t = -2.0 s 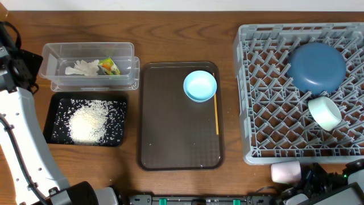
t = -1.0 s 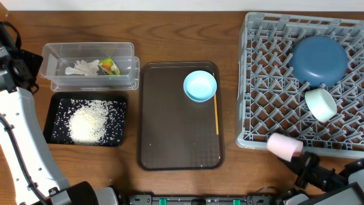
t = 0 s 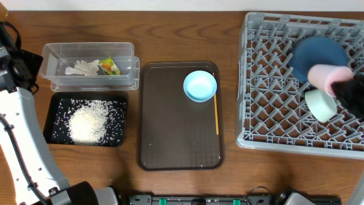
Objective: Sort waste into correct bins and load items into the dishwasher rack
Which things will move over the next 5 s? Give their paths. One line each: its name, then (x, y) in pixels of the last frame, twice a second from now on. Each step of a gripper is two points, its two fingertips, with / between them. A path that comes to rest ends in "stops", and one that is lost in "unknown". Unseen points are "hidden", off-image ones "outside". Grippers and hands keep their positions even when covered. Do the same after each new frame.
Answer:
pink cup: (330, 79) (319, 60) (308, 43) (302, 59) (301, 71) (301, 72) (300, 72) hidden hidden hidden hidden
robot's right gripper: (333, 82)/(333, 82) (335, 65)/(335, 65) (310, 48)/(310, 48) (298, 53)/(304, 55) (286, 37)/(307, 44) (297, 38)/(323, 39) (277, 46)/(305, 34) (271, 60)/(290, 46) (278, 71)/(294, 59) (285, 76)/(296, 68) (291, 80)/(299, 75)

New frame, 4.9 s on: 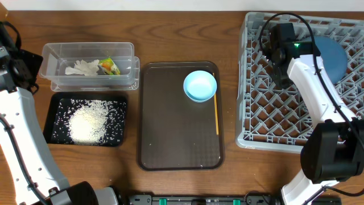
pink cup: hidden hidden hidden (278, 59) (259, 64) (247, 82) (251, 86) (269, 85) (270, 84) (266, 83) (266, 86)
robot's right gripper: (289, 80)/(297, 75) (296, 77)/(296, 76) (296, 71)/(296, 71) (276, 53)/(276, 53) (261, 65)/(261, 65) (254, 83)/(254, 83) (260, 85)/(260, 85) (280, 82)/(280, 82) (277, 80)/(277, 80) (272, 84)/(272, 84) (274, 87)/(274, 87)

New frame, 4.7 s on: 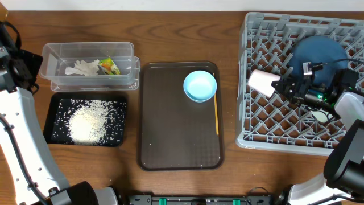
pink cup: (264, 83) (268, 88) (272, 93) (273, 94) (273, 94) (273, 94) (274, 96) (274, 99) stops
robot's right gripper: (271, 84)/(271, 84) (277, 91)/(277, 91) (283, 102)/(289, 108) (298, 73)/(299, 73) (275, 69)/(275, 69) (268, 70)/(268, 70) (268, 81)/(268, 81) (276, 91)/(276, 91) (278, 97)/(278, 97) (233, 91)/(259, 92) (237, 100)/(245, 101)

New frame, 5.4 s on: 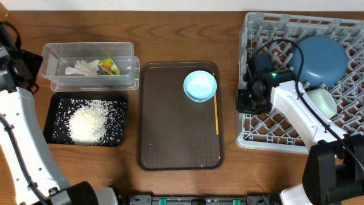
small light blue bowl: (200, 86) (200, 86) (200, 86) (200, 86) (200, 86) (200, 87) (200, 88) (201, 89) (210, 80) (227, 62) (242, 46)
mint green cup: (321, 105) (324, 106) (329, 107) stops
robot's right gripper: (239, 110)/(243, 110) (248, 123)/(249, 123) (254, 132)/(258, 131) (229, 106)/(254, 106) (186, 64)/(203, 52) (173, 77)/(194, 65) (184, 99)/(195, 93) (187, 97)/(189, 96) (187, 97)/(187, 97) (189, 76)/(189, 76) (242, 42)/(242, 42)

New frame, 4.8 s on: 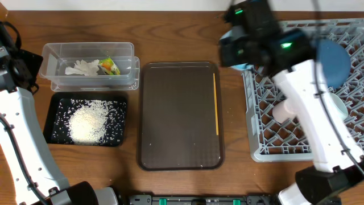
small light blue bowl: (239, 50) (249, 38) (256, 32) (253, 37) (258, 38) (263, 46) (267, 53) stops
robot's right gripper: (225, 50)/(225, 50) (261, 20)/(261, 20) (255, 33)/(255, 33) (251, 39)/(251, 39) (258, 41)/(258, 41) (270, 46)/(270, 47) (291, 50)/(293, 51) (228, 78)/(250, 76) (191, 102)/(215, 95) (192, 99)/(215, 97) (193, 105)/(215, 103)

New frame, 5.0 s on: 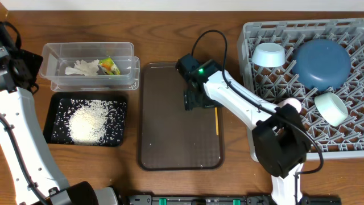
wooden chopstick: (216, 104) (216, 104) (216, 104) (207, 106) (206, 111) (234, 83) (263, 77) (257, 96) hidden hidden hidden
robot's right gripper: (193, 105)/(215, 103) (198, 101)/(218, 100) (195, 100)/(216, 99) (196, 103)/(214, 103) (205, 105)/(205, 105) (230, 77)/(230, 77) (266, 70)/(266, 70) (256, 83)/(276, 83) (252, 105)/(266, 105) (249, 134)/(286, 135) (253, 151)/(287, 158)

